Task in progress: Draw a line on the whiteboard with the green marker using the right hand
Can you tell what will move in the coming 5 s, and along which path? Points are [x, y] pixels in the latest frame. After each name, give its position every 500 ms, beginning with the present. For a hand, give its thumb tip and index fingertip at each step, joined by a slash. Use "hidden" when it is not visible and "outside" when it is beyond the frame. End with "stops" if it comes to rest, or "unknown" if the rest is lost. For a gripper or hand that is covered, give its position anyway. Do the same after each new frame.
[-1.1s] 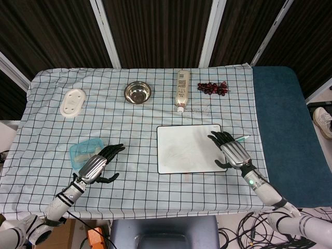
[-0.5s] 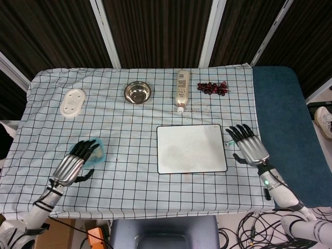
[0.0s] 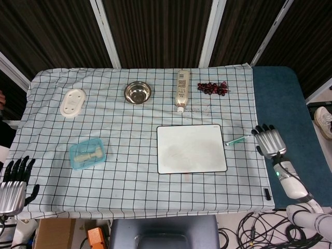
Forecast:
green marker: [238, 140] [238, 140] [238, 140] [239, 141] [239, 142] [239, 143] [234, 141] [216, 137] [198, 137] [196, 140] [202, 140]
right robot hand: [257, 147]/[252, 131] [246, 145]/[242, 131] [237, 145]/[232, 133] [236, 145]/[231, 134] [236, 146]/[232, 136] [236, 146]/[232, 137] [231, 143]/[229, 135] [214, 139]/[214, 133] [197, 139]/[198, 134] [195, 141]/[195, 136] [201, 141]/[201, 136]

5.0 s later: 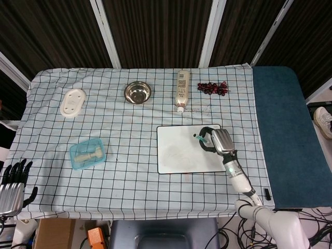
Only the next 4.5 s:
green marker: [202, 140] [209, 139] [202, 140] [197, 144] [200, 145] [211, 146] [214, 143] [241, 146] [254, 152] [254, 152]
right robot hand: [201, 141]/[201, 136] [207, 141]/[208, 136] [200, 141]/[201, 137] [195, 145]/[195, 140] [198, 146]/[198, 141] [208, 148]/[210, 143] [212, 144]/[213, 139] [239, 148]/[238, 142] [252, 156]/[249, 144] [253, 158]/[247, 139]

